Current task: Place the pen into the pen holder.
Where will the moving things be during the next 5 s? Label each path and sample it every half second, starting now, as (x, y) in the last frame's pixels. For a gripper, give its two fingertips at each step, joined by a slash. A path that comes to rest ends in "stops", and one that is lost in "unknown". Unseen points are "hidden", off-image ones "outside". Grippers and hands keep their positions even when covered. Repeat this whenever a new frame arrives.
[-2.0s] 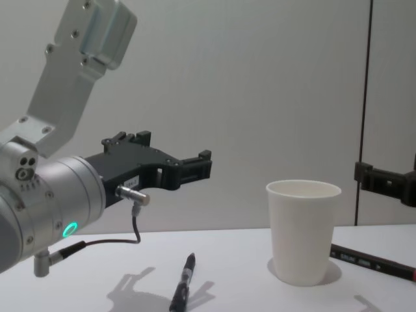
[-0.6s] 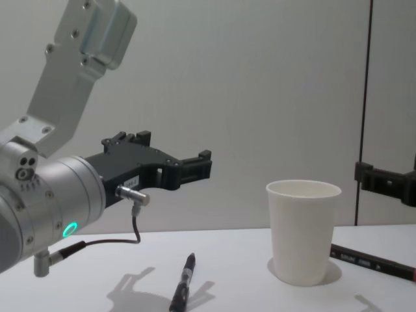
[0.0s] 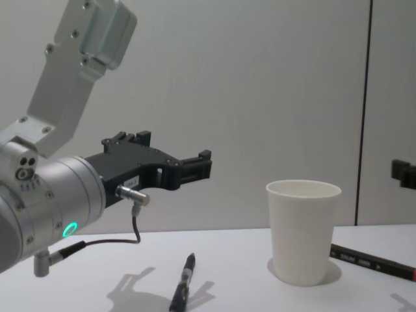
right gripper: (396, 169)/(415, 159) outside outside outside outside (383, 227)/(415, 211) (373, 240)/(415, 222) (362, 250)/(411, 232) (354, 260)/(403, 241) (349, 266)/(397, 247) (349, 267)/(391, 250)

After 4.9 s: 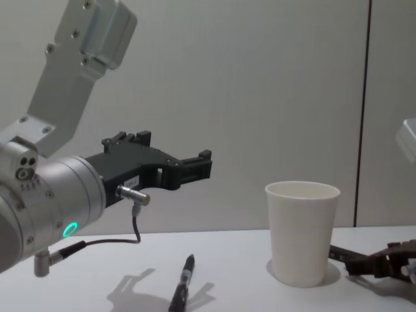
black marker with red ends: (367, 263) (368, 263) (365, 262) (362, 261) (360, 246) (359, 210) (366, 158) (368, 98) (346, 64) (319, 68) (304, 80)
right gripper: (348, 267)/(392, 250) (351, 268)/(388, 252) (353, 266)/(380, 254) (355, 264)/(372, 256) (356, 249)/(367, 243) (356, 213)/(368, 208) (363, 161)/(376, 156) (364, 103)/(379, 97) (342, 70)/(358, 64) (317, 74)/(332, 68) (304, 86)/(319, 80)

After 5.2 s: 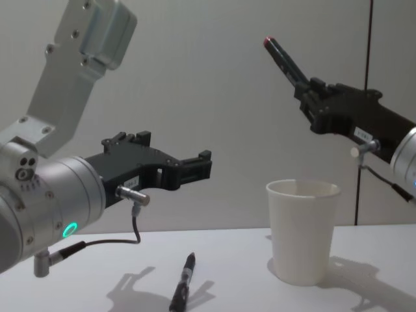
black marker with red ends: (298, 84) (291, 103) (284, 118) (278, 129) (279, 157) (280, 185) (281, 213) stops
white paper cup: (302, 231) (302, 231) (302, 231) (302, 231) (299, 231) (296, 230) stops
right gripper: (298, 91)/(314, 85) (292, 109)/(307, 103) (284, 125)/(298, 118) (278, 136)/(292, 129) (271, 141)/(296, 130) (264, 146)/(300, 131) (257, 151)/(304, 132) (283, 141)/(332, 124) (307, 134)/(359, 119) (330, 147)/(385, 135) (347, 160)/(404, 150)

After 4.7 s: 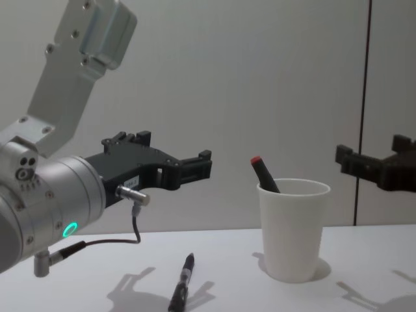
left gripper: (146, 138)/(205, 159) (146, 138)/(205, 159) (144, 142)/(204, 161) (135, 157)/(196, 175) (130, 180)/(191, 198) (142, 204)/(203, 221) (154, 227)/(215, 244) (153, 241)/(213, 255) (153, 250)/(212, 263) (154, 257)/(214, 269) (161, 259)/(220, 273)
right gripper: (340, 154)/(396, 143) (352, 165)/(409, 154) (359, 171)/(415, 161) stops

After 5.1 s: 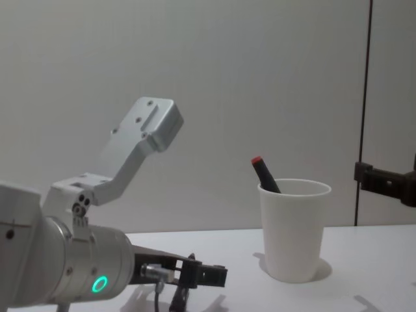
black ballpoint pen: (183, 285) (183, 285) (183, 285) (183, 285) (183, 285) (183, 285) (183, 285) (183, 285) (185, 285) (191, 285) (196, 285)
left gripper: (162, 259)/(221, 274) (170, 261)/(229, 276) (175, 270)/(235, 283) (167, 273)/(226, 287) (162, 273)/(221, 286) (169, 272)/(229, 287) (171, 273)/(230, 288) (169, 274)/(229, 289) (171, 276)/(226, 288) (183, 278)/(213, 285) (194, 281)/(202, 283)

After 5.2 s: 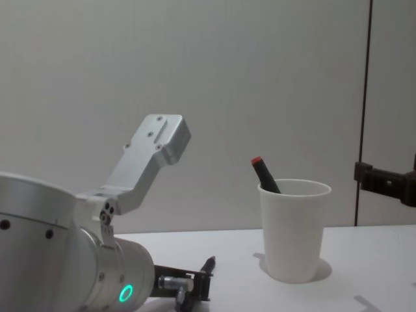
black ballpoint pen: (197, 285) (186, 267) (161, 214) (149, 168) (186, 139) (224, 109) (261, 95) (286, 112) (294, 120) (296, 123) (297, 123)
left gripper: (194, 281)/(202, 283) (184, 262)/(193, 264) (158, 211)/(167, 213) (146, 165)/(155, 167) (182, 136)/(191, 139) (219, 106)/(226, 110) (255, 93)/(262, 98) (280, 110)/(287, 114) (288, 119)/(295, 123) (290, 121)/(298, 126) (291, 122)/(298, 127)
right gripper: (359, 171)/(415, 161) (359, 171)/(415, 161) (359, 171)/(415, 161) (359, 171)/(415, 161) (359, 171)/(415, 161) (359, 171)/(415, 161) (359, 171)/(415, 161) (359, 171)/(415, 161) (358, 163)/(414, 156) (352, 140)/(408, 144) (366, 106)/(408, 134)

